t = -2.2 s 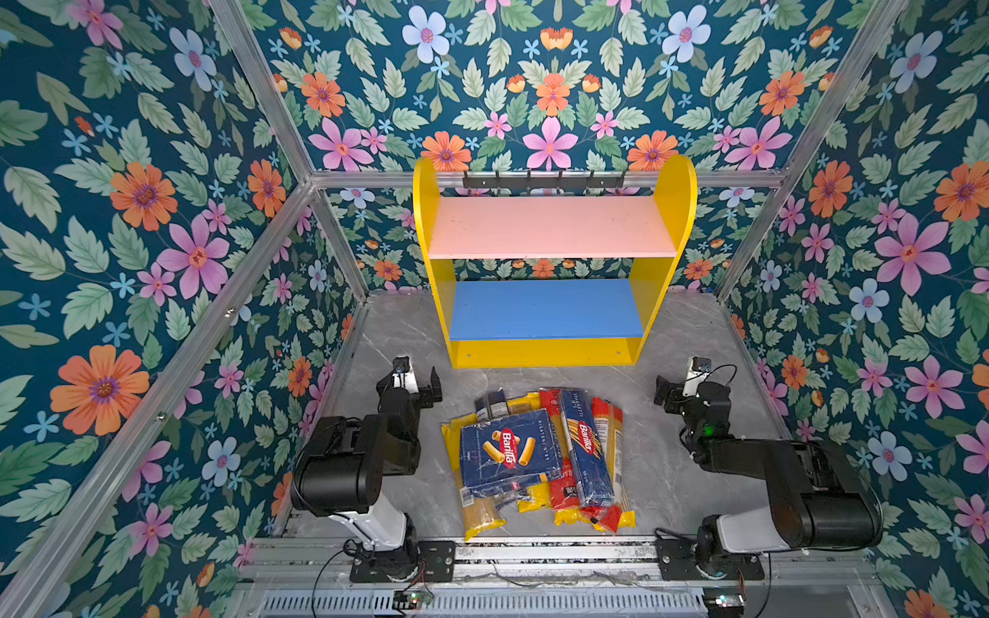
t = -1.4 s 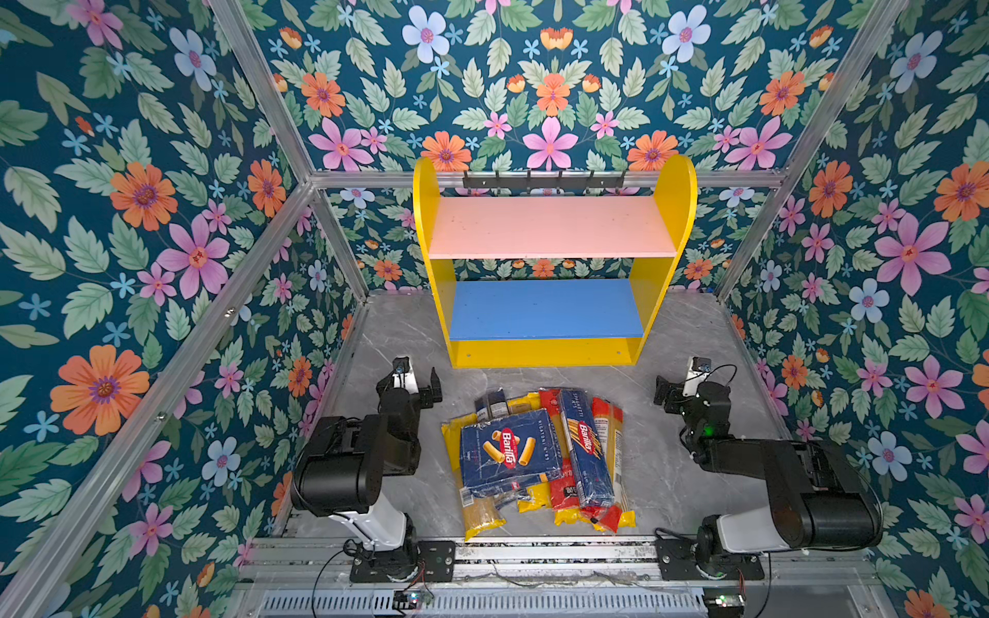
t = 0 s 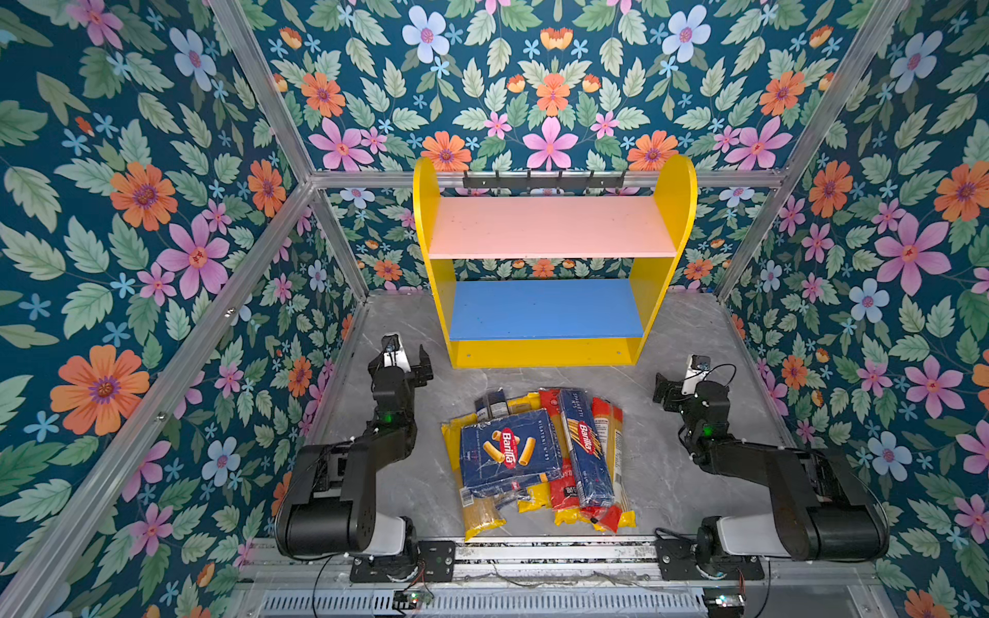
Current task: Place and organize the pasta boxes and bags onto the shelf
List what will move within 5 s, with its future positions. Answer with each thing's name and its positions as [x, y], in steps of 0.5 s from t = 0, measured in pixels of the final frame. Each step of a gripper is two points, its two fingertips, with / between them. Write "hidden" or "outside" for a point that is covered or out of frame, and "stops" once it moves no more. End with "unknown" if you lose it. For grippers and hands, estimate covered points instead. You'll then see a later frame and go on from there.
wide blue Barilla pasta box: [508, 451] [508, 451] [508, 451] [508, 451] [508, 451] [508, 451] [506, 451] [502, 452] [496, 450] [491, 437] [498, 393]
robot's left gripper: [382, 352]/[418, 346] [420, 361]/[454, 355] [430, 407]/[461, 396] [449, 428]/[466, 421] [460, 438]/[473, 433] [465, 442]/[474, 437] [467, 439]/[475, 435] [467, 437]/[474, 433] [457, 437]/[475, 427] [434, 424]/[460, 412] [411, 413]/[444, 398]
robot's right gripper: [658, 375]/[696, 379] [657, 359]/[697, 368] [602, 402]/[639, 404] [544, 429]/[576, 428] [527, 437]/[560, 436] [522, 442]/[555, 442] [515, 447]/[546, 450] [512, 451]/[538, 456] [512, 448]/[528, 452] [510, 433]/[523, 436] [514, 397]/[523, 403]

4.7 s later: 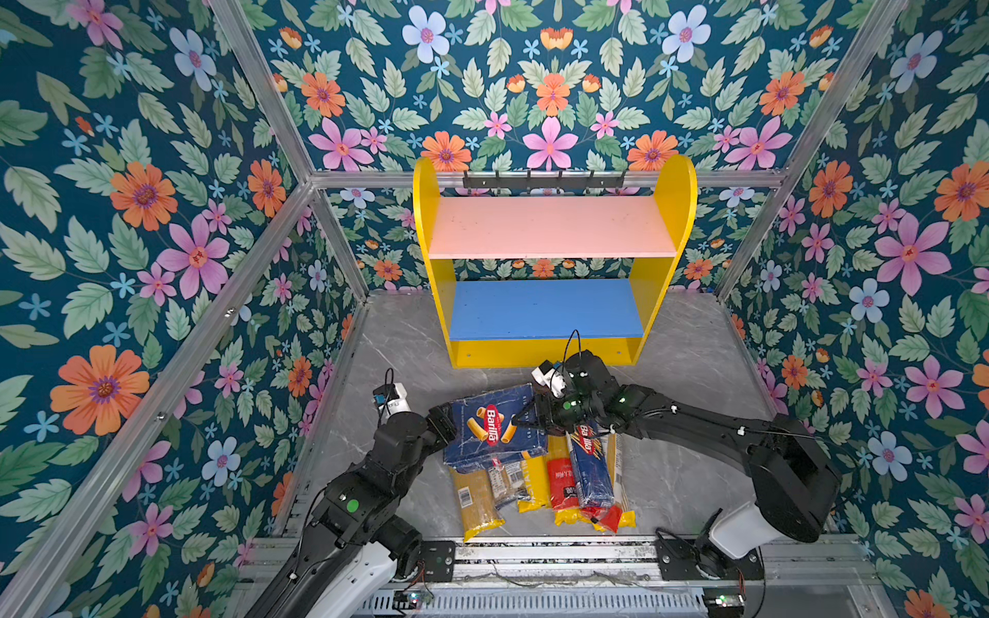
wide blue Barilla pasta box: [493, 426] [502, 371] [515, 317] [505, 306] [495, 306] stops
robot's left gripper: [422, 420]/[451, 406] [409, 407]/[448, 390] [423, 380]/[467, 370] [425, 373]/[469, 366] [425, 374]/[469, 366] [423, 375]/[467, 368] [426, 385]/[468, 378] [421, 397]/[463, 389] [426, 411]/[465, 401] [438, 423]/[474, 414] [462, 422]/[495, 417]
robot's right gripper: [512, 421]/[523, 426] [524, 369]/[532, 376] [535, 315]/[541, 324] [524, 300]/[530, 309] [514, 298]/[522, 308] [528, 299]/[544, 316] [542, 327]/[563, 342] [538, 383]/[575, 379] [549, 425]/[588, 411] [570, 459]/[609, 448] [576, 475]/[617, 466]

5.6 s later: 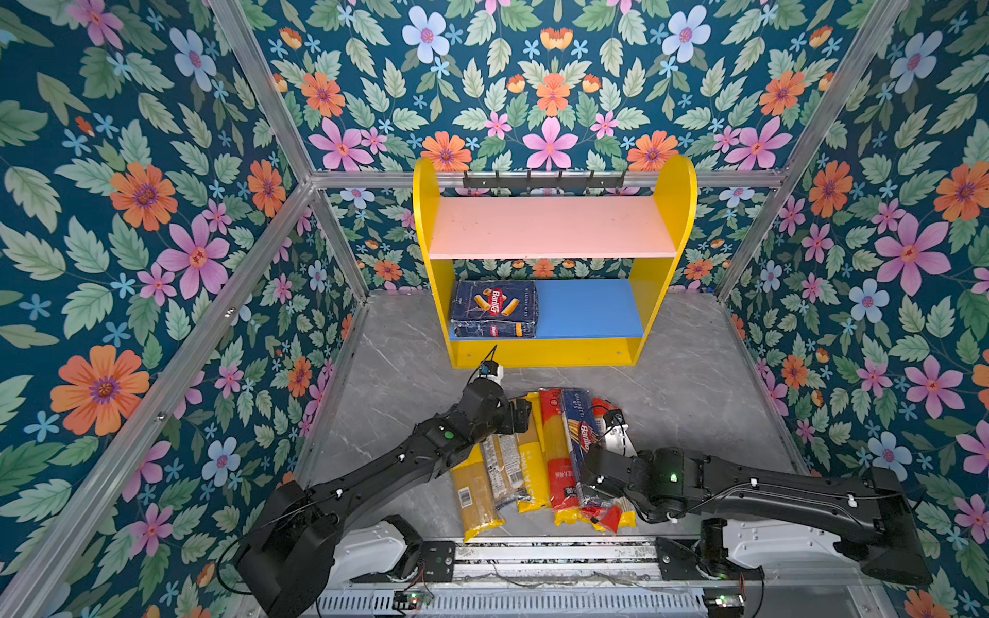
narrow blue Barilla spaghetti box: [584, 447] [584, 447] [584, 447] [584, 447] [584, 447] [584, 441] [582, 414] [582, 368] [576, 333] [563, 316] [558, 309]
robot's left gripper: [495, 403]/[529, 404] [477, 397]/[516, 399] [457, 420]/[496, 420] [453, 424]/[492, 424] [453, 424]/[492, 423] [450, 424]/[490, 422] [449, 422]/[489, 421] [450, 418]/[490, 416] [452, 411]/[492, 410] stops
robot's right gripper: [584, 470]/[627, 462] [578, 468]/[620, 459] [560, 469]/[602, 459] [569, 479]/[611, 474] [572, 481]/[595, 477] [581, 476]/[599, 473] [582, 453]/[600, 450] [581, 406]/[598, 403] [568, 360]/[584, 357] [554, 335]/[569, 332] [548, 330]/[586, 325]

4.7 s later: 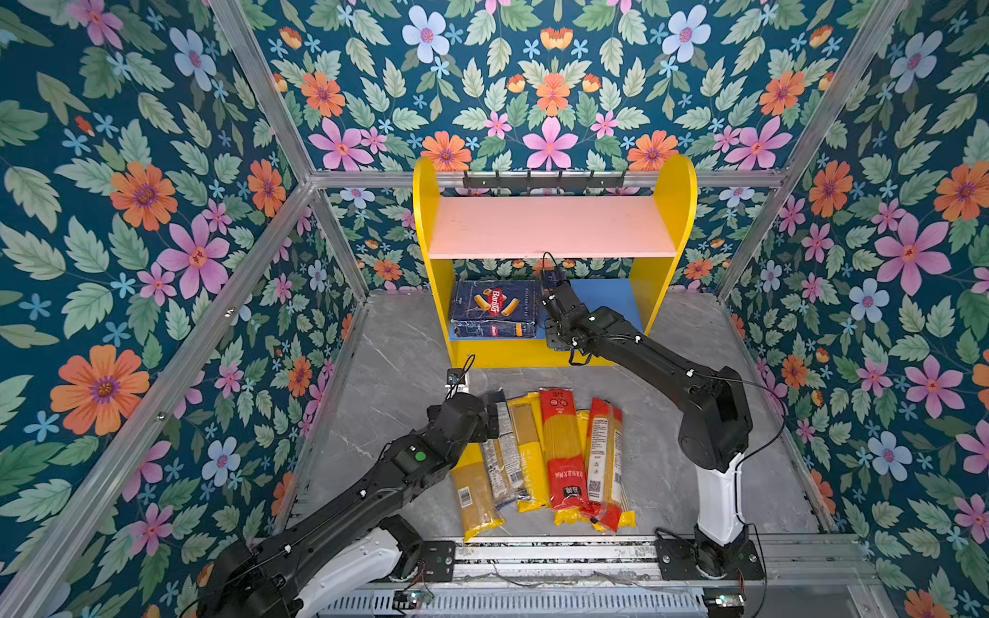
robot's left gripper: [453, 407]/[494, 407] [450, 412]/[491, 411] [456, 423]/[495, 421] [479, 432]/[518, 436] [487, 433]/[527, 438] [480, 427]/[521, 430] [463, 420]/[503, 419] [453, 429]/[492, 425] [448, 434]/[486, 429] [440, 441]/[478, 434] [440, 442]/[478, 435]
robot's right gripper: [554, 330]/[573, 328] [554, 333]/[592, 330] [566, 367]/[607, 363] [587, 420]/[629, 417] [612, 441]/[654, 441] [612, 445]/[654, 444] [604, 441]/[647, 438] [592, 453]/[633, 450] [553, 469]/[594, 462] [543, 477]/[583, 469] [552, 478]/[572, 475]

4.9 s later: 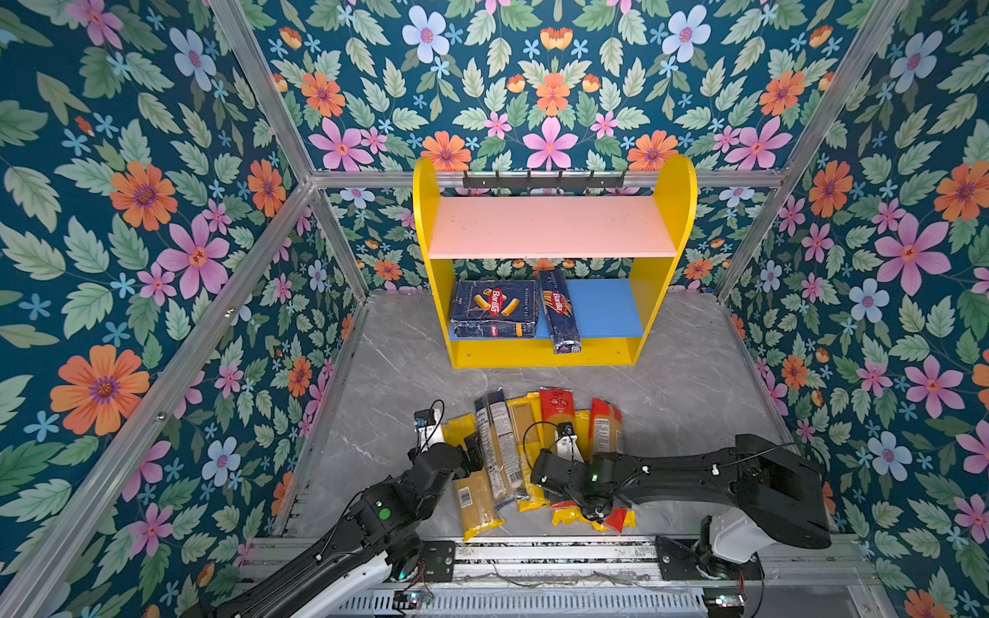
red spaghetti bag with clear window: [562, 448] [563, 445] [564, 437] [601, 399] [615, 358] [596, 323] [588, 314] stops
robot's left gripper: [440, 443]/[478, 435] [440, 441]/[478, 434] [439, 439]/[478, 431] [441, 435]/[481, 428] [443, 428]/[483, 422] [447, 416]/[488, 413] [444, 413]/[486, 409] [438, 418]/[479, 412] [438, 430]/[479, 424] [482, 440]/[520, 444] [496, 442]/[533, 449]
robot's right gripper: [547, 479]/[575, 475] [557, 476]/[572, 473] [567, 467]/[580, 464] [605, 434]/[618, 432] [614, 379]/[625, 378] [594, 340]/[604, 339] [579, 325]/[608, 322] [591, 338]/[625, 337] [590, 411]/[625, 407] [590, 469]/[627, 466] [592, 480]/[628, 480]

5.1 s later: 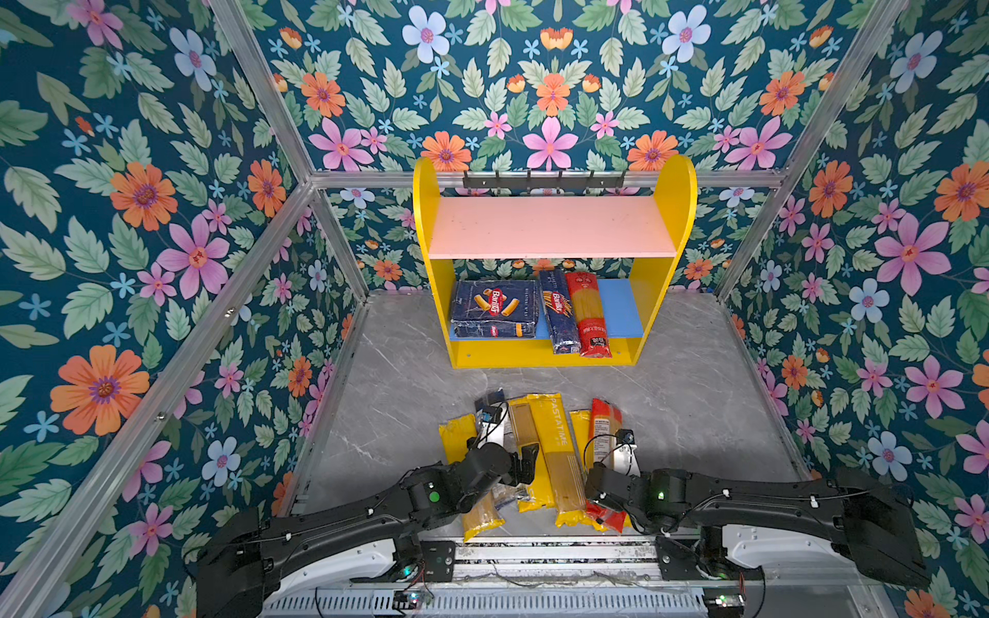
red spaghetti bag with white label: [604, 462] [606, 462] [615, 462] [631, 445] [641, 405] [634, 354] [621, 324] [614, 309] stops
robot's left gripper: [499, 439]/[537, 446] [510, 435]/[548, 445] [509, 431]/[548, 441] [498, 430]/[538, 440] [495, 428]/[535, 437] [495, 420]/[536, 430] [496, 408]/[537, 420] [494, 402]/[533, 412] [490, 400]/[531, 409] [478, 406]/[519, 413] [460, 423]/[501, 426]
robot's right gripper: [591, 480]/[627, 481] [597, 481]/[619, 482] [609, 479]/[621, 480] [629, 469]/[641, 470] [636, 425]/[649, 424] [629, 372]/[640, 372] [615, 331]/[625, 330] [610, 316]/[620, 316] [603, 310]/[631, 308] [613, 325]/[644, 325] [617, 388]/[651, 386]

